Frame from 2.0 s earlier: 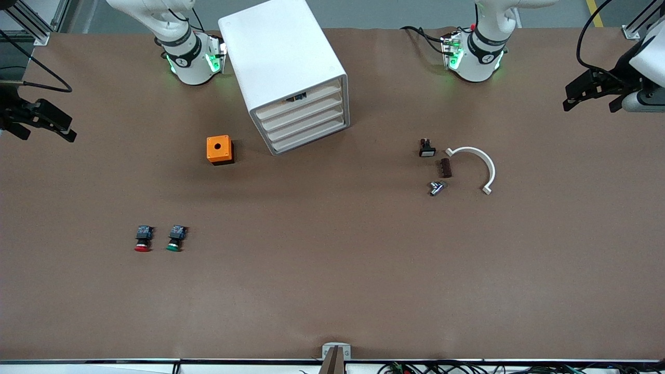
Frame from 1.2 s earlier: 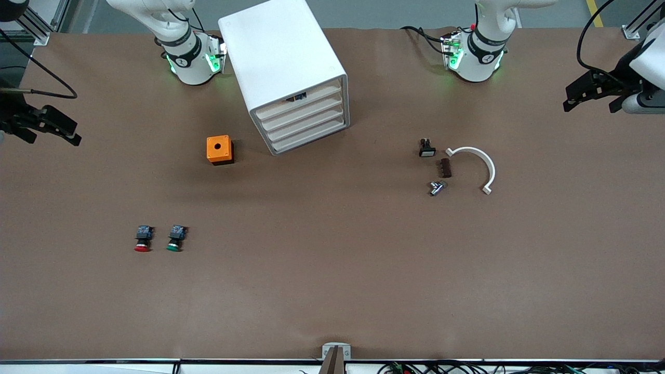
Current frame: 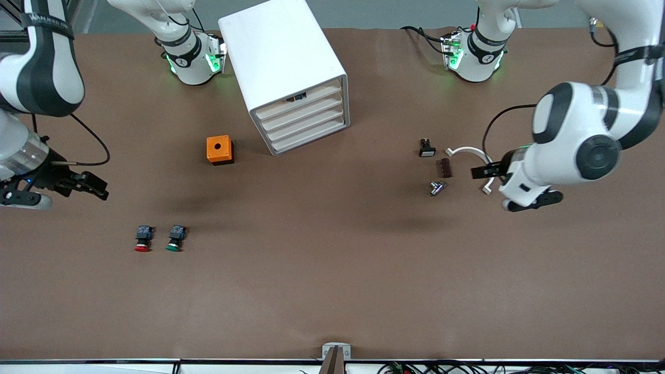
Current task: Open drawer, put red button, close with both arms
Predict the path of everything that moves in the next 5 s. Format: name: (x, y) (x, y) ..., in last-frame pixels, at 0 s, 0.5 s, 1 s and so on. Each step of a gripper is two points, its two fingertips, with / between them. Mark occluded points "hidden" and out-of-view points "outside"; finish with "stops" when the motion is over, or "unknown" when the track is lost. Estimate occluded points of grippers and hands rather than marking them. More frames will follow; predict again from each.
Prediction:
red push button: (143, 238) (143, 238) (143, 238) (143, 238) (143, 238) (143, 238) (142, 239) (141, 239) (141, 230) (173, 210) (204, 191)
white cabinet drawer: (291, 84) (291, 84) (291, 84) (291, 84) (291, 84) (291, 84) (291, 84) (291, 84) (291, 85) (298, 100) (305, 116)
robot's left gripper: (475, 171)/(507, 164) (417, 179)/(444, 163) (374, 172)/(389, 146) (344, 154)/(350, 127) (331, 139)/(332, 118) (323, 119)/(324, 105) (318, 103)/(319, 94) (319, 100)/(319, 96) (319, 101)/(320, 98) (327, 117)/(327, 114) (334, 137)/(335, 133)
robot's right gripper: (70, 193)/(105, 197) (89, 212)/(121, 213) (105, 221)/(134, 221) (116, 224)/(143, 226) (129, 228)/(155, 230) (131, 231)/(156, 232) (137, 234)/(149, 234) (137, 235)/(148, 235) (137, 224)/(148, 225) (149, 207)/(161, 210) (188, 184)/(199, 190)

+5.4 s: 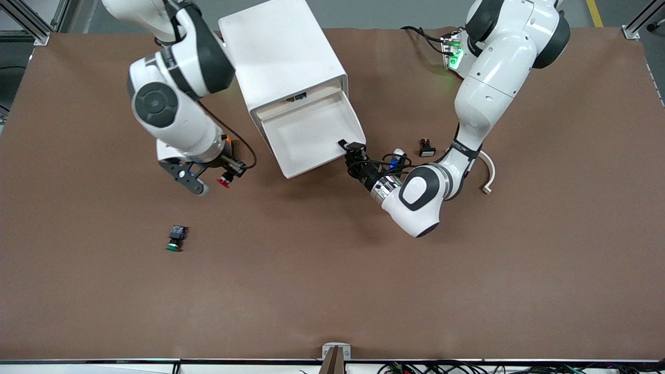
red push button: (229, 176) (261, 156) (291, 145) (303, 146) (309, 150) (316, 154) (317, 155) (317, 155) (313, 148) (309, 139) (304, 128)
white cabinet drawer: (311, 129) (311, 129) (311, 129) (311, 129) (311, 129) (311, 129) (311, 129) (311, 129) (307, 122) (303, 113) (299, 102)
robot's left gripper: (339, 144)/(340, 140) (338, 155)/(343, 136) (336, 165)/(350, 140) (347, 174)/(367, 152) (342, 196)/(366, 177) (342, 204)/(368, 188) (340, 202)/(367, 187) (333, 199)/(360, 186) (319, 182)/(347, 171) (309, 167)/(335, 155) (298, 152)/(323, 139)
robot's right gripper: (230, 162)/(241, 170) (263, 144)/(272, 154) (295, 132)/(302, 143) (315, 141)/(321, 151) (319, 142)/(326, 156) (306, 144)/(320, 168) (254, 168)/(275, 191) (198, 187)/(225, 204) (136, 194)/(168, 204) (96, 175)/(133, 181) (74, 148)/(115, 152)

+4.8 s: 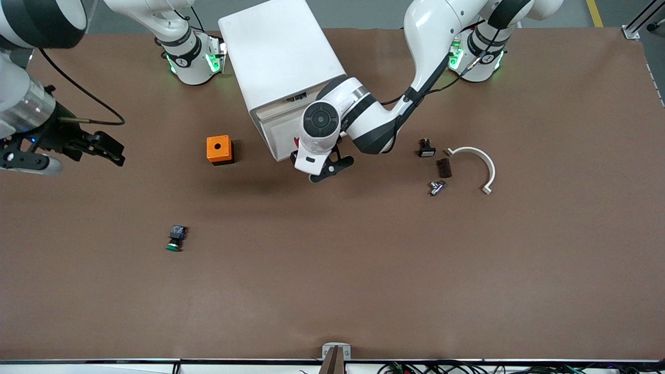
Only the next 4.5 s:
red push button: (306, 135) (301, 121) (296, 111) stops
white cabinet drawer: (301, 109) (296, 95) (291, 84) stops
robot's left gripper: (302, 158)/(328, 146) (292, 144)/(316, 130) (287, 131)/(311, 116) (288, 131)/(311, 116) (302, 152)/(326, 135) (362, 160)/(394, 144) (463, 144)/(500, 136) (531, 134)/(572, 131) (553, 139)/(593, 139) (565, 138)/(606, 137)
robot's right gripper: (82, 158)/(121, 163) (66, 149)/(107, 152) (59, 149)/(99, 153) (58, 149)/(98, 153) (56, 149)/(96, 153) stops

